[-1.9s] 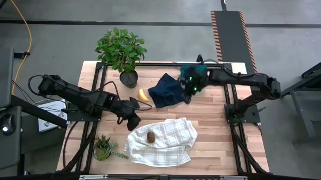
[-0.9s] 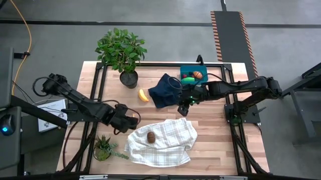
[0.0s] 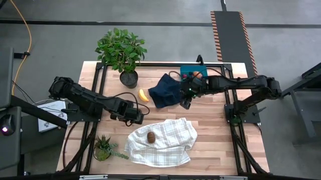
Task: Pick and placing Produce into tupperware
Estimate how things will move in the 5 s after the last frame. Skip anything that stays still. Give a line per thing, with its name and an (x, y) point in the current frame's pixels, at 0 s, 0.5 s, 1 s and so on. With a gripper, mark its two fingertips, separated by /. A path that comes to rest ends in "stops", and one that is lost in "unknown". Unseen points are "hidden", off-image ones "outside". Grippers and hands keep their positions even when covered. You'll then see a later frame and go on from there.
robot's left gripper: (130, 120)/(133, 120) (133, 118)/(136, 118) (133, 120)/(135, 119) (132, 119)/(134, 119) (132, 119)/(134, 119) (132, 120)/(134, 120) (132, 121)/(135, 121) (132, 121)/(135, 121) (133, 121)/(135, 121) (135, 121)/(135, 121) (141, 121)/(141, 121)

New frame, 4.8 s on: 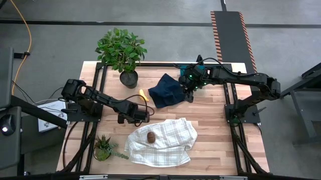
small orange carrot: hidden hidden (172, 102) (175, 97) (176, 94) (176, 97) (176, 97) (176, 97) (176, 95) (182, 80) hidden
robot's left gripper: (137, 121)/(137, 121) (146, 120)/(146, 120) (164, 111)/(164, 111) (176, 99)/(176, 99) (177, 98)/(177, 98) (176, 99)/(176, 99) (176, 101)/(176, 101) (176, 101)/(176, 101) (177, 102)/(177, 104) stops
robot's right gripper: (180, 93)/(181, 89) (181, 87)/(182, 83) (187, 80)/(188, 77) (189, 81)/(190, 78) (187, 88)/(186, 86) (180, 95)/(178, 93) (177, 96)/(176, 95) (175, 96)/(174, 96) (174, 93)/(174, 93) (181, 78)/(181, 78) (188, 74)/(188, 74)

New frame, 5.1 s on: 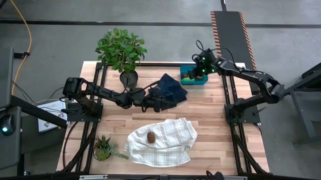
robot's left gripper: (177, 105)/(177, 106) (176, 105)/(176, 106) (176, 106)/(176, 107) (176, 107)/(176, 108) (174, 113)/(174, 114) (155, 114)/(155, 116) (140, 128)/(141, 131) (132, 144)/(133, 147) (134, 136)/(135, 142) (136, 130)/(137, 139) (145, 124)/(148, 138)
robot's right gripper: (189, 73)/(189, 73) (191, 69)/(191, 69) (195, 71)/(195, 71) (194, 71)/(195, 71) (193, 71)/(195, 70) (187, 68)/(189, 67) (181, 87)/(181, 86) (178, 104)/(178, 102) (174, 111)/(173, 108) (175, 114)/(175, 111) (183, 117)/(183, 114)

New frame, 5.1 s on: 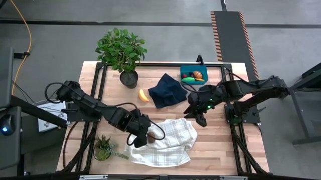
robot's left gripper: (144, 123)/(147, 138) (147, 126)/(150, 139) (150, 125)/(153, 139) (150, 129)/(151, 143) (151, 131)/(152, 145) (151, 133)/(152, 146) stops

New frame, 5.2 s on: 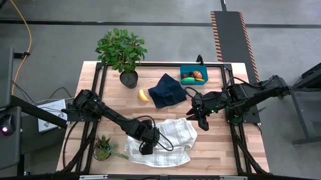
brown kiwi: hidden hidden hidden hidden hidden hidden (174, 116) (179, 102) (182, 102) (185, 103) (188, 103)
robot's left gripper: (152, 135)/(152, 145) (152, 135)/(153, 145) (152, 135)/(153, 145) (152, 135)/(153, 145) (159, 134)/(159, 144) (166, 126)/(166, 137) (175, 110)/(177, 123) (179, 95)/(182, 107) (184, 94)/(187, 106) (187, 95)/(190, 107) (189, 97)/(191, 110)
robot's right gripper: (187, 119)/(187, 115) (187, 119)/(187, 115) (187, 119)/(187, 115) (186, 119)/(186, 115) (184, 107)/(185, 103) (196, 93)/(198, 90) (191, 103)/(190, 102) (200, 92)/(195, 94) (199, 93)/(193, 95) (196, 98)/(190, 100) (192, 101)/(185, 103)

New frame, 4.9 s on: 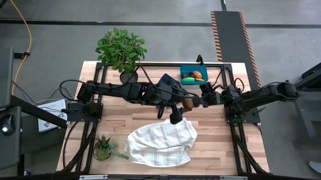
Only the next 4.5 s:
robot's left gripper: (189, 97)/(191, 109) (189, 98)/(191, 110) (188, 98)/(191, 110) (188, 98)/(190, 110) (188, 98)/(190, 110) (187, 98)/(189, 111) (187, 99)/(189, 111) (187, 99)/(189, 111) (185, 98)/(187, 112) (176, 100)/(178, 113)
robot's right gripper: (193, 101)/(186, 102) (192, 101)/(184, 102) (192, 101)/(184, 103) (190, 101)/(183, 103) (190, 102)/(182, 104) stops

